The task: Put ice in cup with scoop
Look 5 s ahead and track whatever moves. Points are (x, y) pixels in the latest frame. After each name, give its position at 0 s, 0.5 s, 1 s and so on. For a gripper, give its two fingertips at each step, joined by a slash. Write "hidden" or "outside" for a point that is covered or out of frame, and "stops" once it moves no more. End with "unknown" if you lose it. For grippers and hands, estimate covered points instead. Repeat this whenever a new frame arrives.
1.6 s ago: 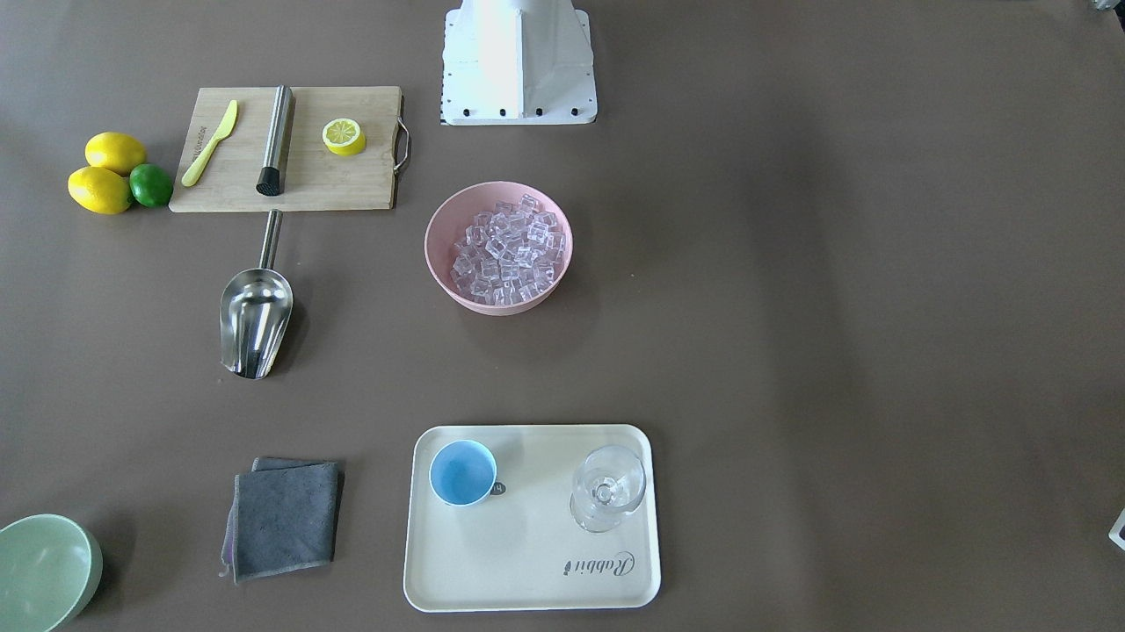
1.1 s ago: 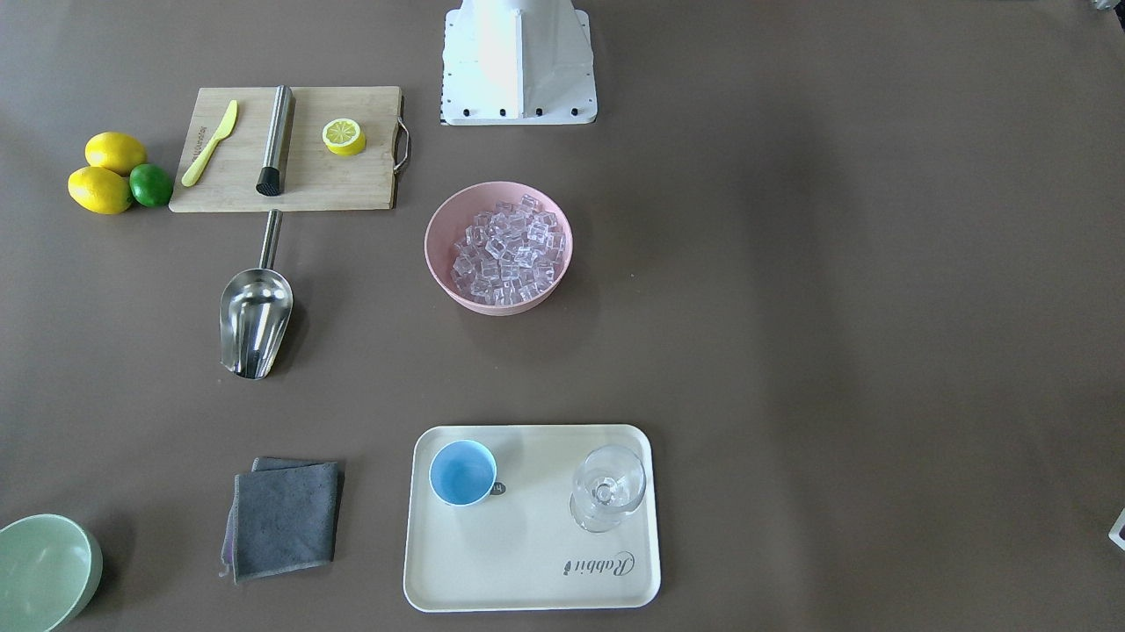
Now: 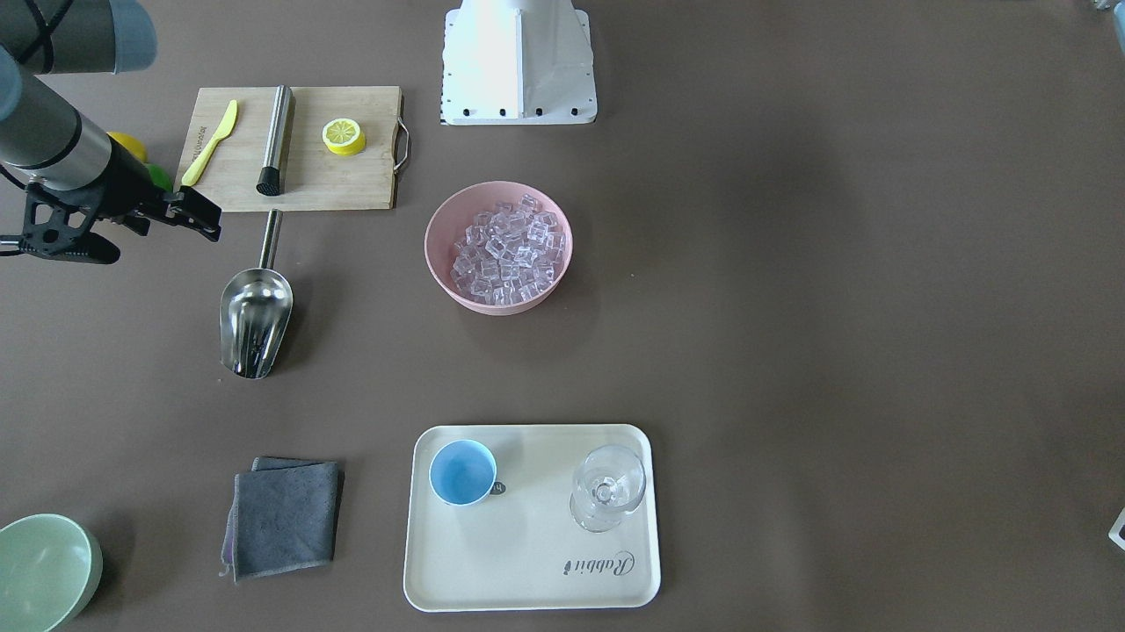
metal ice scoop: (258, 312) (258, 312) (258, 312) (258, 312) (258, 312) (258, 312) (255, 313) (235, 315) (215, 319) (195, 328) (196, 323)
robot's left gripper: outside (1100, 246)/(1028, 220) (959, 263)/(904, 216) (831, 269)/(795, 216) (741, 257)/(717, 202) (658, 244)/(640, 194) (640, 242)/(622, 193) (638, 273)/(616, 225) (624, 282)/(603, 234) (615, 277)/(596, 229) (614, 279)/(597, 231)
robot's right gripper: (214, 236)/(148, 231) (284, 234)/(224, 227) (300, 239)/(242, 233) (303, 238)/(250, 235) (301, 238)/(253, 236) (298, 238)/(257, 236) (289, 238)/(269, 236) (279, 238)/(266, 238) (241, 238)/(226, 239) (195, 252)/(178, 256) (190, 248)/(174, 255)

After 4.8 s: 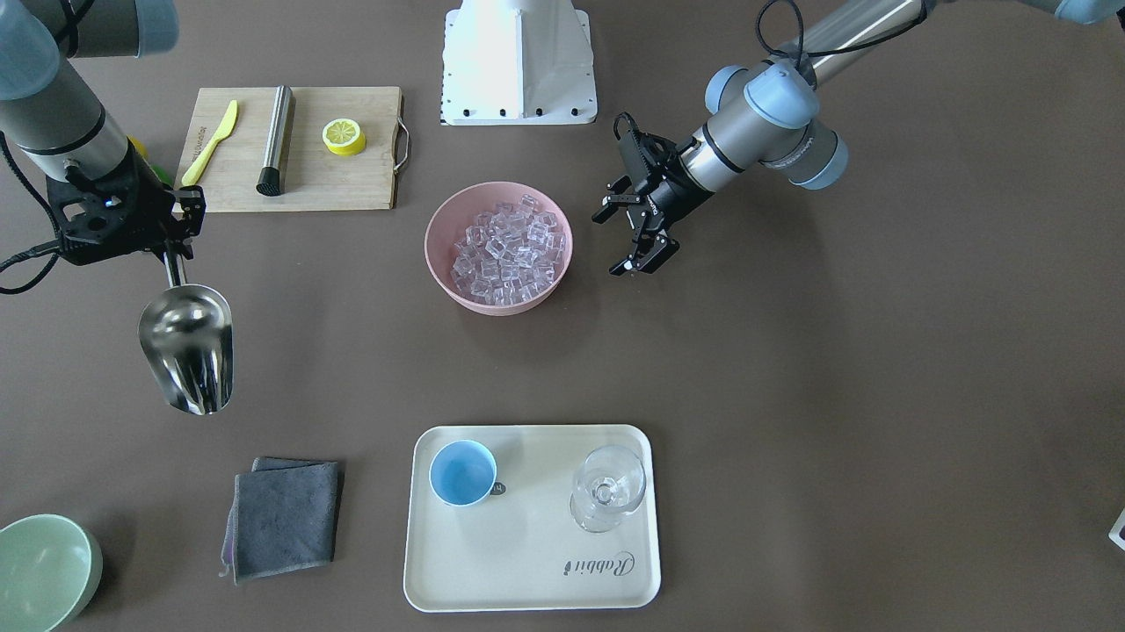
metal ice scoop: (185, 334) (209, 310) (234, 287) (270, 259) (306, 231) (332, 187) (364, 173) (399, 171) (428, 171) (441, 174) (449, 188)
robot's right gripper: (189, 255)/(172, 259) (188, 243)/(173, 252) (179, 227)/(165, 238) (186, 207)/(171, 218) (225, 158)/(210, 168) (243, 96)/(229, 106) (296, 82)/(284, 92) (338, 81)/(326, 91) (358, 87)/(347, 96) (372, 97)/(362, 107) (382, 115)/(372, 124)

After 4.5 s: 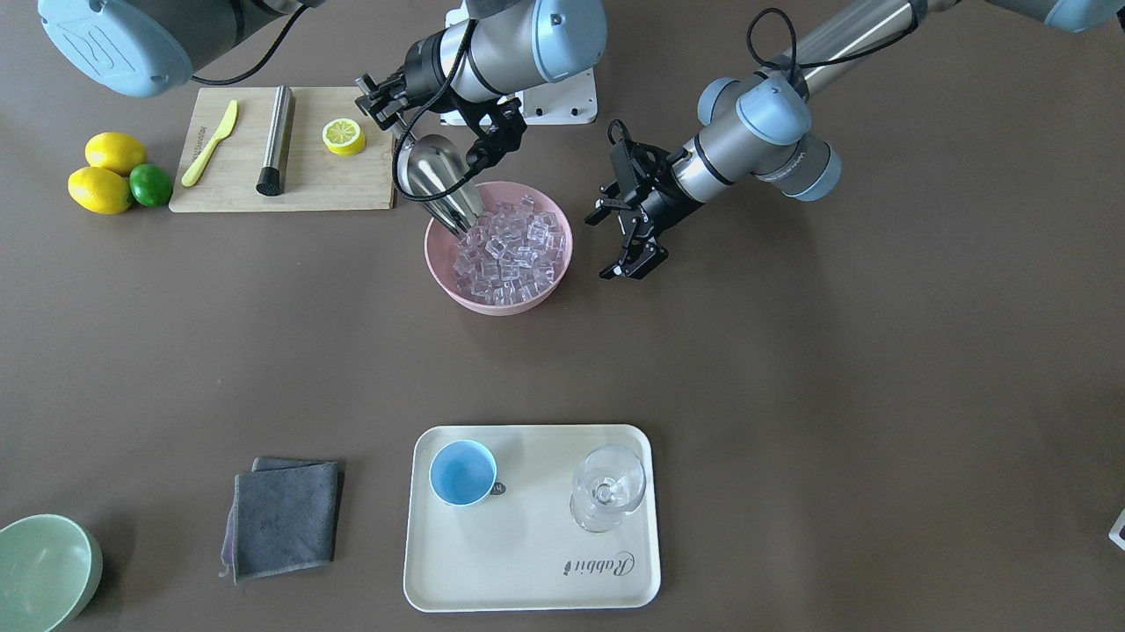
metal ice scoop: (441, 174) (449, 188) (454, 200) (458, 210) (461, 221) (461, 222) (459, 221) (457, 220) (459, 214) (461, 207) (464, 201)
small portion of clear ice cubes: (492, 256) (492, 256) (494, 258) (497, 259) (500, 261) (501, 259) (502, 255) (503, 252) (505, 242) (507, 231) (510, 220)
robot's right gripper: (372, 98)/(362, 107) (382, 115)/(373, 124) (394, 132)/(385, 141) (396, 154)/(387, 163) (392, 167)/(383, 177) (384, 174)/(376, 184) (383, 177)/(375, 187) (382, 180)/(375, 191) (384, 189)/(377, 199) (390, 193)/(383, 204) (386, 183)/(380, 193)

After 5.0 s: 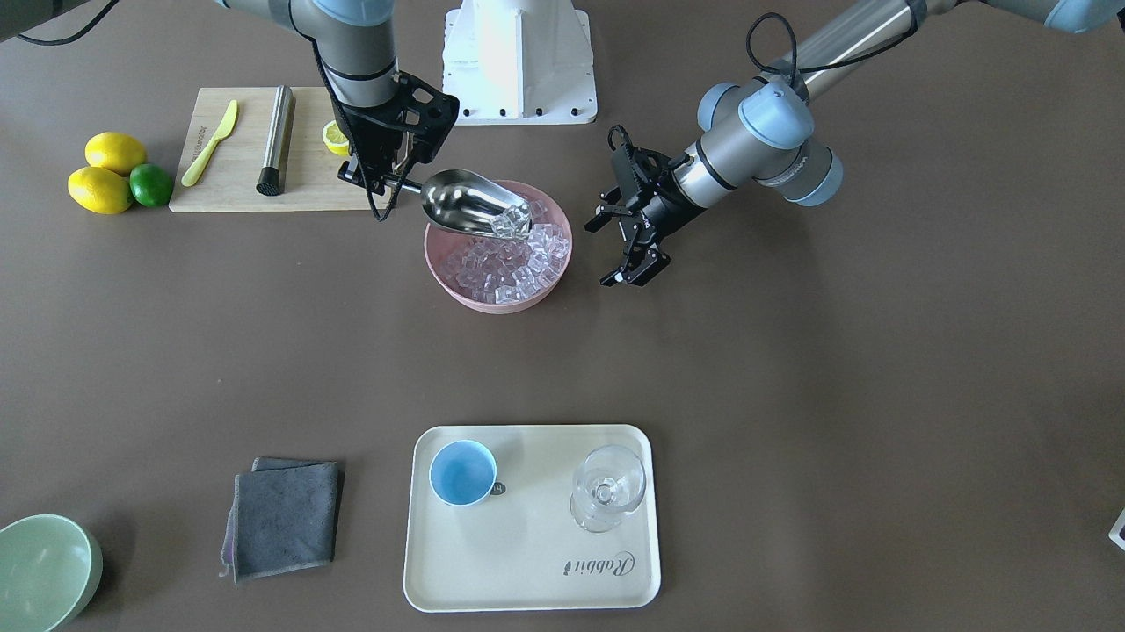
metal ice scoop: (464, 200) (464, 182) (447, 206) (422, 251) (417, 293) (426, 335) (435, 369) (439, 370) (443, 371) stops
small portion of clear ice cubes: (510, 219) (506, 200) (480, 224) (443, 271) (430, 309) (434, 342) (439, 372) (444, 393) (449, 414) (455, 434) (459, 450)
robot's right gripper: (385, 181)/(379, 192) (384, 161)/(377, 172) (374, 170)/(365, 181) (372, 197)/(359, 205) (375, 242)/(360, 248) (405, 280)/(390, 286) (422, 266)/(405, 270) (433, 268)/(415, 271) (445, 269)/(428, 271) (447, 265)/(430, 267) (452, 261)/(436, 262)

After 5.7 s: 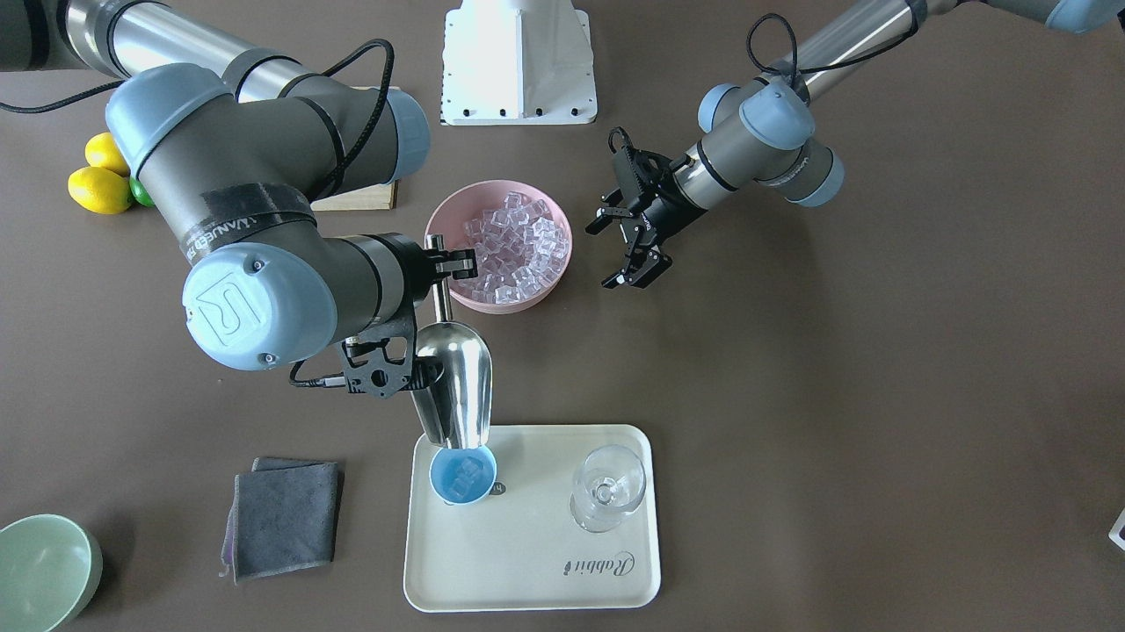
metal ice scoop: (450, 365) (415, 348) (381, 331) (342, 312) (301, 291) (260, 270) (243, 278) (244, 303) (247, 319) (254, 317) (261, 315)
robot's left gripper: (606, 290)/(590, 241) (607, 290)/(590, 241) (608, 292)/(591, 243) (608, 292)/(591, 242) (608, 292)/(591, 243) (611, 293)/(592, 244) (630, 306)/(606, 257) (652, 306)/(624, 258) (691, 303)/(657, 256) (756, 303)/(711, 257) (857, 316)/(800, 272)
robot's right gripper: (454, 259)/(437, 261) (453, 253)/(437, 256) (399, 220)/(382, 225) (324, 219)/(307, 224) (272, 204)/(254, 207) (268, 175)/(251, 175) (258, 194)/(243, 195) (265, 235)/(251, 235) (273, 242)/(259, 242) (277, 240)/(264, 241) (283, 241)/(269, 241)

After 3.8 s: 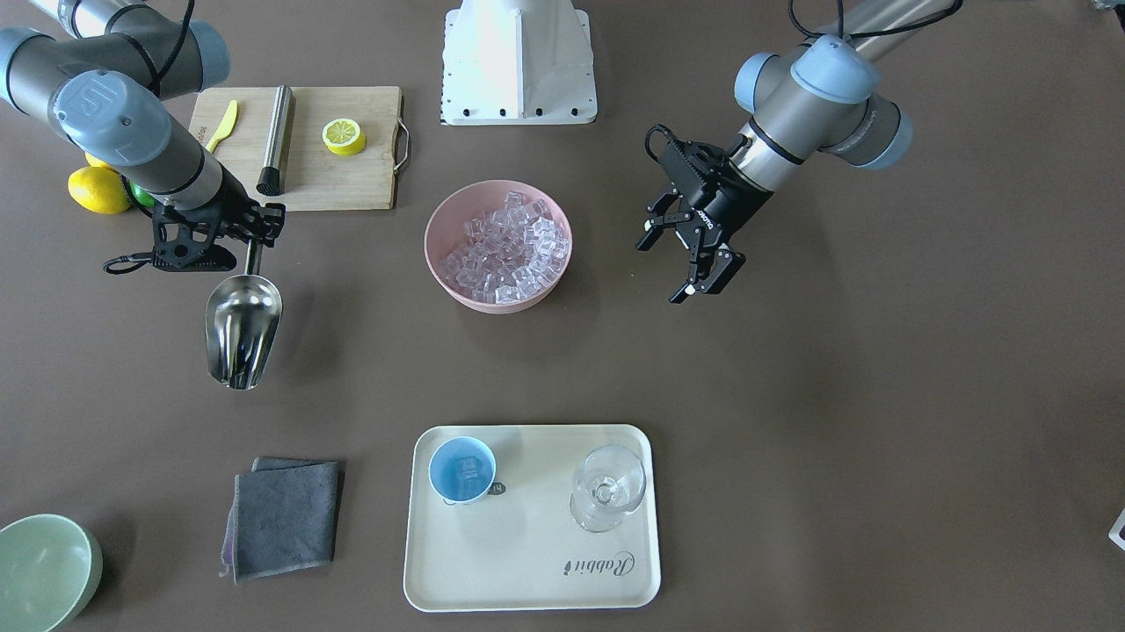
robot's left gripper: (675, 305)/(643, 258) (731, 301)/(691, 255) (823, 311)/(770, 267) (935, 314)/(870, 272) (1056, 290)/(981, 256) outside/(1102, 216) outside outside outside stops
robot's right gripper: (271, 242)/(257, 242) (276, 241)/(263, 241) (280, 240)/(266, 241) (293, 241)/(264, 242) (311, 233)/(252, 236) (304, 235)/(243, 239) (234, 258)/(167, 265) (86, 268)/(7, 281) outside outside outside

